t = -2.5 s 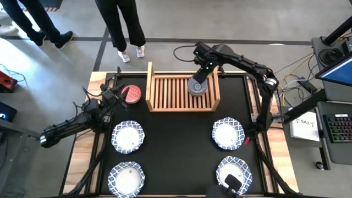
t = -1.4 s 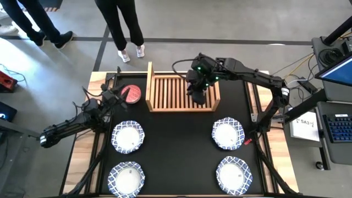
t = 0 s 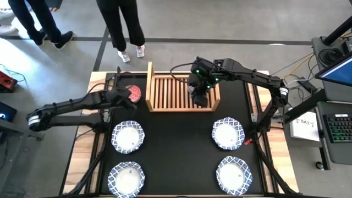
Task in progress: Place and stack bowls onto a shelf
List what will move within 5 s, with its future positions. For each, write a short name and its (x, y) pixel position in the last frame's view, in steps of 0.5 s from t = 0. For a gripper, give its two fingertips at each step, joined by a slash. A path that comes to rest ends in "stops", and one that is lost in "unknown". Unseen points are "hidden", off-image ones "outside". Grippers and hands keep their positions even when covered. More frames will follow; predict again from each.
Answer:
red patterned bowl: (131, 94) (131, 94) (131, 91) (131, 89) hidden hidden hidden hidden (149, 79) (166, 108) (169, 119)
left gripper: (129, 90)/(131, 96) (133, 91)/(135, 98) (134, 89)/(135, 97) (133, 88)/(135, 95) (134, 86)/(136, 93) (134, 85)/(137, 91) (135, 83)/(139, 88) (137, 79)/(142, 85) (142, 83)/(147, 89) (157, 111)/(161, 116) (163, 116)/(166, 123)

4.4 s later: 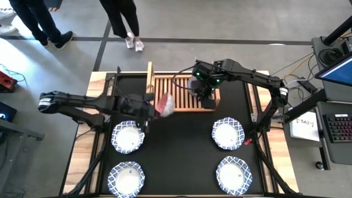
red patterned bowl: (166, 105) (168, 118) (171, 124) (171, 126) (172, 127) (171, 128) (171, 128) (171, 128) (172, 128) (173, 129) (174, 130)
left gripper: (156, 109)/(160, 114) (162, 115)/(165, 122) (167, 121)/(169, 129) (169, 123)/(171, 130) (167, 123)/(170, 132) (161, 126)/(164, 136) (149, 126)/(151, 136) (144, 126)/(145, 137) (142, 127)/(143, 138) (141, 127)/(141, 138) (139, 126)/(140, 137)
right gripper: (195, 92)/(201, 96) (194, 93)/(200, 97) (193, 95)/(198, 99) (193, 95)/(198, 99) (192, 97)/(197, 100) (189, 104)/(194, 108) (184, 112)/(189, 116) (180, 121)/(185, 125) (178, 127)/(182, 130) (177, 128)/(182, 132) (177, 130)/(181, 133)

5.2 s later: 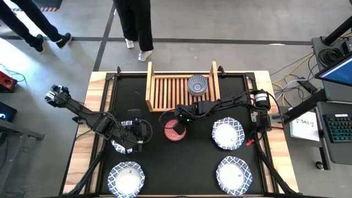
red patterned bowl: (175, 130) (180, 113) (188, 97) (197, 82) stops
right gripper: (177, 131)/(181, 134) (181, 114)/(186, 117) (188, 97)/(192, 100) (196, 80)/(200, 84) (194, 79)/(199, 83) (194, 80)/(198, 83) (194, 78)/(199, 82) (193, 83)/(198, 87) (195, 99)/(200, 103) (199, 119)/(205, 125) (204, 140)/(209, 146)

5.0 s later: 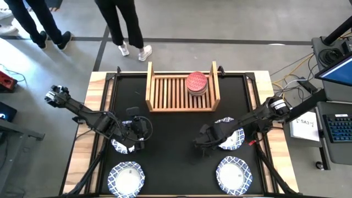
blue-rimmed white plate: (228, 134) (223, 134) (216, 134) (190, 140) (179, 143) (177, 143) (176, 143) (175, 143) (173, 142) (174, 138) (175, 124)
left gripper: (139, 123)/(140, 134) (139, 124)/(141, 135) (141, 127)/(142, 137) (153, 136)/(153, 146) (160, 141)/(159, 150) (163, 142)/(161, 152) (166, 145)/(163, 152) (169, 149)/(165, 152) (168, 150)/(166, 152) (169, 148)/(167, 150) (171, 133)/(169, 135)
right gripper: (204, 140)/(209, 146) (205, 139)/(210, 144) (202, 138)/(206, 143) (190, 143)/(193, 147) (185, 144)/(187, 148) (184, 144)/(187, 148) (184, 144)/(187, 148) (184, 144)/(187, 149) (182, 141)/(186, 149) (184, 135)/(188, 145) (189, 121)/(192, 131)

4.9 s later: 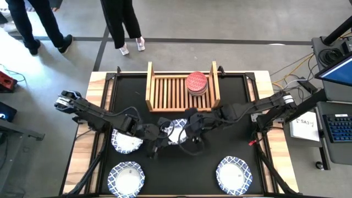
blue-rimmed white plate: (176, 131) (172, 96) (170, 87) (171, 88) (171, 89) (171, 90) stops
blue-rimmed white plate: (234, 175) (234, 175) (234, 175) (234, 175) (234, 175) (234, 175) (234, 175) (234, 175) (234, 175) (234, 175) (226, 170)
left gripper: (171, 140)/(169, 142) (170, 103)/(169, 106) (170, 97)/(169, 100) (172, 96)/(171, 99) (174, 96)/(173, 100) (174, 97)/(176, 101) (175, 97)/(178, 103) (176, 108)/(179, 117) (178, 124)/(176, 134) (180, 129)/(175, 138) (179, 128)/(174, 137)
right gripper: (188, 124)/(191, 135) (193, 108)/(196, 118) (195, 108)/(198, 118) (195, 109)/(199, 119) (197, 111)/(200, 120) (200, 115)/(203, 124) (203, 119)/(207, 128) (211, 141)/(216, 149) (217, 158)/(224, 164) (219, 162)/(226, 166) (217, 160)/(223, 164)

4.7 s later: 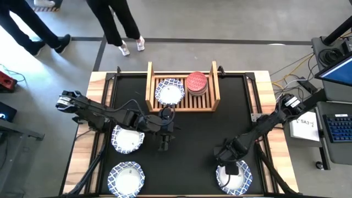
blue-rimmed white plate: (234, 175) (221, 166) (209, 157) (196, 146) (185, 130) (180, 127) (180, 129) (179, 129) (175, 116) (171, 95) (169, 90)
left gripper: (180, 128)/(175, 137) (179, 128)/(174, 137) (177, 128)/(172, 137) (174, 128)/(170, 137) (171, 126)/(168, 135) (170, 125)/(168, 134) (170, 129)/(168, 135) (169, 133)/(167, 136) (168, 119)/(165, 122) (164, 96)/(162, 99) (163, 92)/(161, 94)
right gripper: (220, 163)/(226, 167) (215, 157)/(220, 162) (210, 152)/(214, 156) (204, 145)/(207, 149) (195, 128)/(198, 133) (191, 118)/(194, 124) (191, 118)/(194, 125) (194, 118)/(196, 127) (201, 116)/(203, 126) (206, 114)/(208, 124) (209, 114)/(212, 124)

